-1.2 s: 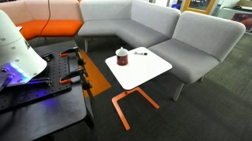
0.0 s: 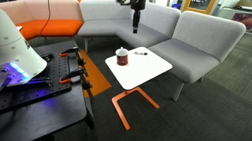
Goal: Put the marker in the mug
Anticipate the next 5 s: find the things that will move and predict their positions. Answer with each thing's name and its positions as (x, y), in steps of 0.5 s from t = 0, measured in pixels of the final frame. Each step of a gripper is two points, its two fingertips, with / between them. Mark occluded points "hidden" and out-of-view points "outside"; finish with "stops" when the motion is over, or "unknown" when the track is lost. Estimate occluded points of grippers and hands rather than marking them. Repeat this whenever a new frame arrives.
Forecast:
white marker with black cap: (141, 54) (141, 54) (141, 54) (141, 54) (141, 54) (143, 53) (148, 47) (147, 42) (139, 38) (130, 35) (124, 36)
gripper: (136, 33)/(137, 28) (140, 45)/(140, 39) (141, 51)/(141, 45) (142, 53)/(142, 51) (142, 54)/(142, 52) (143, 53)/(143, 52) (150, 48)/(150, 47) (150, 42)/(150, 41) (140, 38)/(139, 37) (132, 33)/(131, 32) (126, 35)/(124, 34)

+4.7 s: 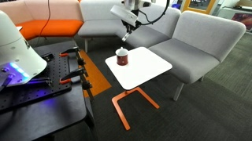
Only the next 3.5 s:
white marker with black cap: (128, 35) (120, 37) (116, 40) (119, 43) (120, 46) (120, 50) (122, 53) (122, 53)
gripper: (131, 33)/(128, 32) (122, 36)/(120, 35) (117, 38)/(115, 37) (121, 42)/(119, 41) (122, 44)/(120, 44) (122, 48)/(120, 47) (127, 47)/(119, 45) (128, 39)/(117, 35)

